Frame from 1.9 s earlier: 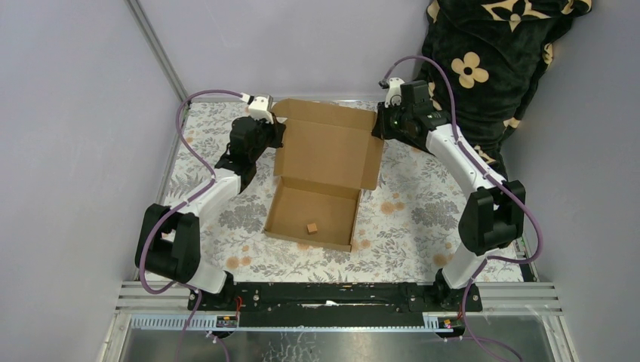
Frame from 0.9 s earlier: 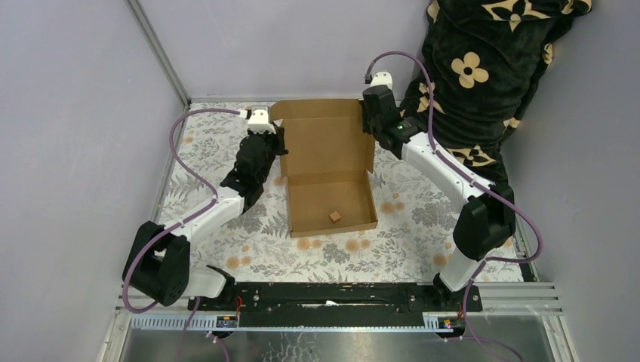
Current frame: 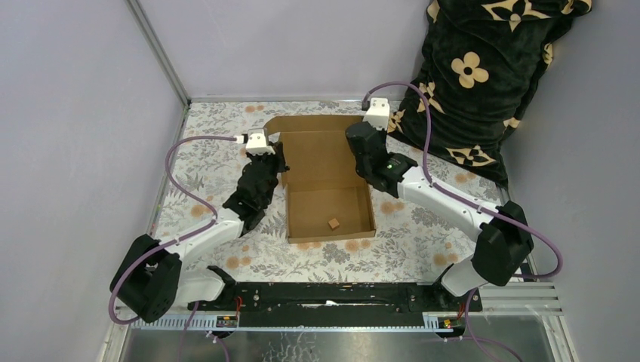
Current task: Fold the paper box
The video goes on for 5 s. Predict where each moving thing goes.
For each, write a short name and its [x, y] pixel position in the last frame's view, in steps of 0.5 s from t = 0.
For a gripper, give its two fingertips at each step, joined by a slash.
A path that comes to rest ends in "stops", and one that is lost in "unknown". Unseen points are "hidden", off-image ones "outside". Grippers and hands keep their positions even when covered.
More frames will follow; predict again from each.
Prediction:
brown cardboard box: [325, 178] [324, 184] [323, 189] [322, 192] [322, 195] [326, 198] [330, 194] [330, 186] [329, 180] stops
robot's left gripper: [282, 142]/[282, 142] [282, 149]/[282, 149] [281, 158]/[281, 158] [283, 168]/[283, 168] [283, 187]/[283, 187] [290, 207]/[290, 207] [292, 211]/[292, 211] [294, 199]/[294, 199] [295, 197]/[298, 197] stops
robot's right gripper: [371, 134]/[371, 134] [372, 143]/[372, 143] [372, 153]/[372, 153] [373, 163]/[373, 163] [372, 182]/[372, 182] [377, 202]/[377, 202] [377, 212]/[377, 212] [375, 202]/[376, 202] [368, 201]/[375, 201] [370, 194]/[380, 194] [342, 167]/[356, 166]

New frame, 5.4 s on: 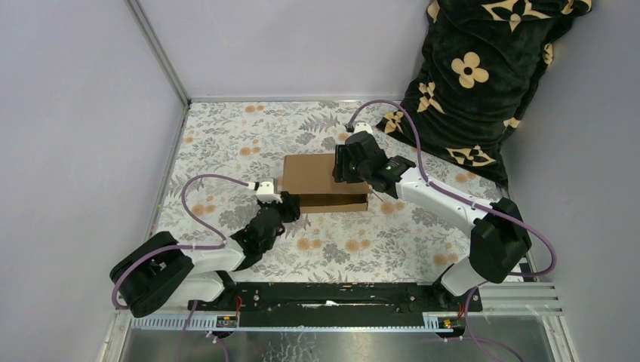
robot's left gripper: [285, 196]/[298, 196] [276, 204]/[289, 204] [281, 210]/[294, 207] [289, 231]/[302, 229] [297, 238]/[310, 238] [272, 204]/[290, 199] [280, 201]/[291, 199] [277, 201]/[285, 199] [276, 201]/[283, 199] [274, 191]/[283, 189] [274, 204]/[284, 202]
robot's right gripper: [334, 173]/[348, 172] [330, 174]/[343, 173] [329, 184]/[341, 183] [332, 194]/[344, 192] [333, 194]/[345, 192] [342, 187]/[355, 185] [357, 192]/[370, 189] [363, 199]/[374, 197] [361, 201]/[372, 199] [363, 195]/[375, 193] [360, 202]/[372, 200]

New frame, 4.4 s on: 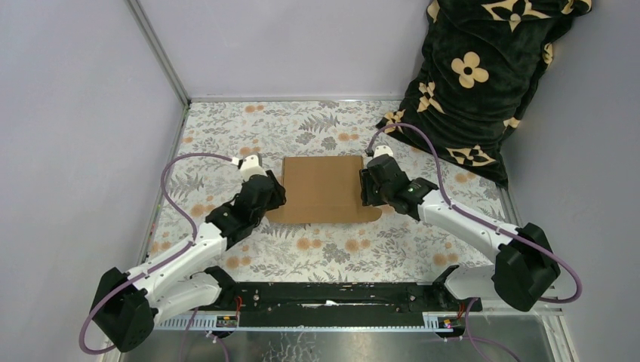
robot's left gripper: [275, 191]/[283, 188] [273, 202]/[283, 200] [279, 189]/[292, 187] [286, 205]/[308, 203] [283, 211]/[306, 207] [278, 207]/[302, 200] [289, 197]/[314, 193] [282, 202]/[307, 201] [278, 193]/[303, 190] [276, 191]/[297, 184] [277, 197]/[297, 191]
robot's right gripper: [363, 196]/[375, 194] [361, 203]/[373, 200] [361, 197]/[388, 193] [371, 221]/[396, 219] [365, 216]/[390, 215] [365, 212]/[390, 210] [364, 212]/[389, 208] [363, 216]/[388, 214] [367, 193]/[390, 197] [356, 190]/[376, 192] [351, 191]/[369, 192]

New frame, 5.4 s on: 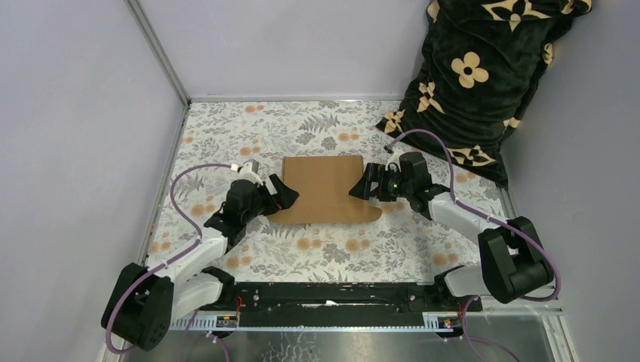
robot's left gripper: [278, 198]/[298, 192] [280, 197]/[299, 192] [281, 199]/[300, 193] [281, 198]/[300, 193] [280, 197]/[299, 192] [281, 188]/[300, 183] [281, 187]/[300, 181] [282, 191]/[301, 184] [282, 185]/[302, 177] [282, 188]/[302, 179] [281, 183]/[300, 171]
robot's right gripper: [351, 192]/[369, 193] [348, 193]/[366, 195] [347, 193]/[364, 195] [347, 193]/[364, 195] [348, 193]/[365, 195] [350, 191]/[367, 192] [350, 186]/[368, 188] [351, 181]/[370, 185] [353, 180]/[372, 185] [352, 177]/[371, 184] [351, 172]/[370, 180]

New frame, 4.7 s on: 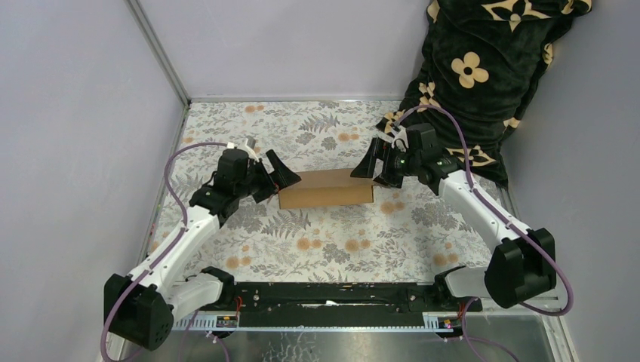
brown cardboard box: [326, 189] [324, 185] [323, 182] [323, 178] [323, 174] [323, 172] [322, 176] [323, 175] [324, 174] stops
robot's left gripper: [282, 189]/[301, 178] [280, 175]/[299, 163] [279, 175]/[296, 161] [279, 177]/[294, 161] [278, 173]/[294, 155] [278, 170]/[292, 151] [277, 173]/[291, 153] [279, 175]/[292, 154] [280, 168]/[293, 148] [280, 160]/[294, 141] [280, 156]/[295, 137]
robot's right gripper: [351, 175]/[370, 182] [350, 172]/[370, 180] [349, 167]/[368, 177] [348, 161]/[366, 172] [349, 149]/[366, 161] [350, 152]/[366, 167] [350, 150]/[366, 166] [351, 146]/[367, 164] stops

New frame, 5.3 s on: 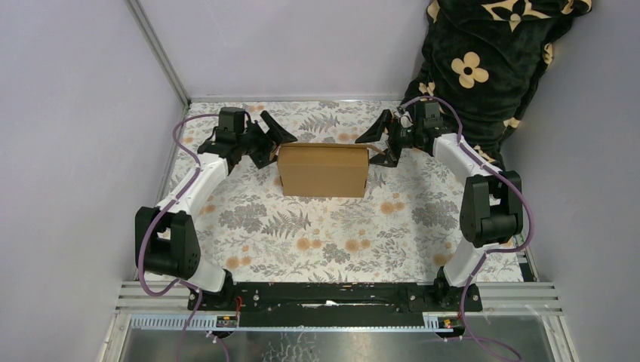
robot's left gripper: [281, 155]/[296, 138] [282, 157]/[298, 141] [284, 161]/[300, 145] [282, 161]/[298, 145] [283, 159]/[297, 143] [278, 157]/[292, 141] [268, 153]/[283, 136] [253, 146]/[268, 129] [252, 140]/[268, 125] [267, 140]/[283, 127] [262, 119]/[284, 110]
robot's right gripper: [356, 142]/[367, 161] [357, 141]/[369, 159] [359, 140]/[372, 157] [366, 136]/[377, 154] [376, 134]/[385, 154] [381, 134]/[390, 154] [384, 135]/[392, 154] [397, 139]/[406, 160] [413, 122]/[429, 138] [425, 90]/[443, 100] [418, 105]/[437, 112]

